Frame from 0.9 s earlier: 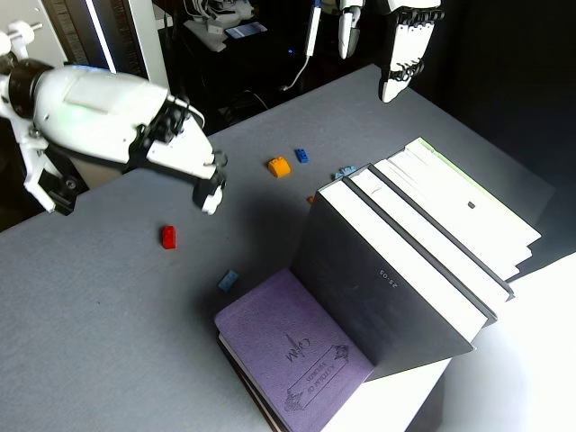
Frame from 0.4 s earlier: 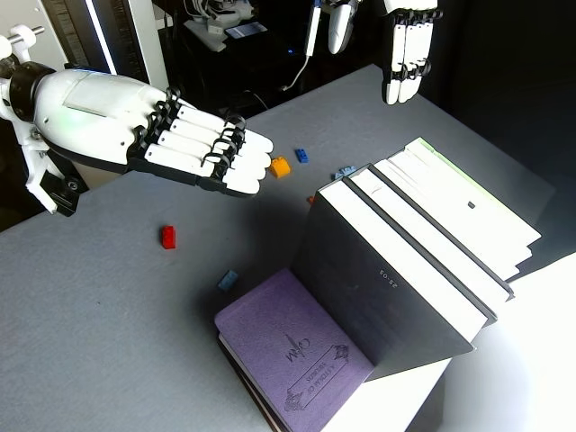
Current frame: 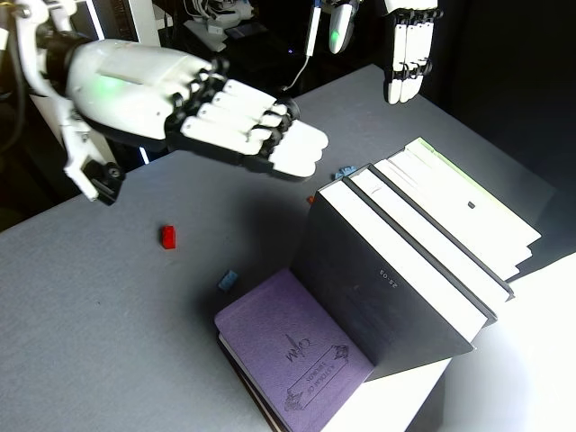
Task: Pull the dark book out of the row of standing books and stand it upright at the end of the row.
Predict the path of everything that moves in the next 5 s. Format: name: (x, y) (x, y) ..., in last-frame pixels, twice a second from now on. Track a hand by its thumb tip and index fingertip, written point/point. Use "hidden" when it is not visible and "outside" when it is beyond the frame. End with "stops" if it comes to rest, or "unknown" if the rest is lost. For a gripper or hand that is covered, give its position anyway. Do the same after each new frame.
dark hardcover book: (401, 259) (401, 259) (401, 259) (401, 259) (401, 259) (401, 258) (397, 253) (393, 248) (389, 243) (376, 232) (352, 211)
left robot hand: (216, 97)/(327, 139) (275, 50)/(343, 123) (315, 77)/(397, 140) (312, 96)/(392, 156) (305, 117)/(382, 173) (289, 131)/(364, 184) (275, 112)/(349, 171) (267, 114)/(343, 171) (259, 116)/(337, 171) (247, 112)/(322, 163) (227, 101)/(296, 144)

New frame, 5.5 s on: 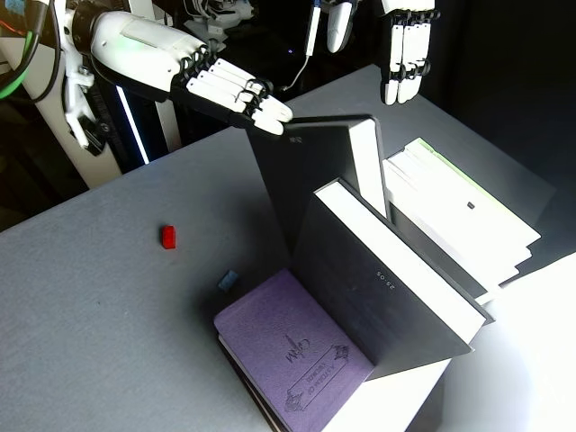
dark hardcover book: (328, 191) (308, 185) (299, 189) (297, 205) (299, 221) (302, 228) (306, 229) (304, 232) stops
left robot hand: (207, 90)/(270, 124) (200, 90)/(261, 126) (191, 106)/(248, 136) (193, 129)/(245, 162) (198, 151)/(244, 184) (202, 160)/(246, 192) (204, 151)/(250, 185) (198, 121)/(252, 161) (196, 103)/(255, 148) (193, 85)/(258, 135) (182, 110)/(219, 144)
right robot hand: (334, 51)/(390, 104) (334, 51)/(391, 104) (334, 52)/(391, 104) (335, 51)/(392, 104) (335, 50)/(393, 104) (336, 51)/(392, 104) (336, 51)/(394, 104) (337, 51)/(394, 104) (336, 52)/(388, 104) (336, 52)/(383, 104) (338, 54)/(360, 90)

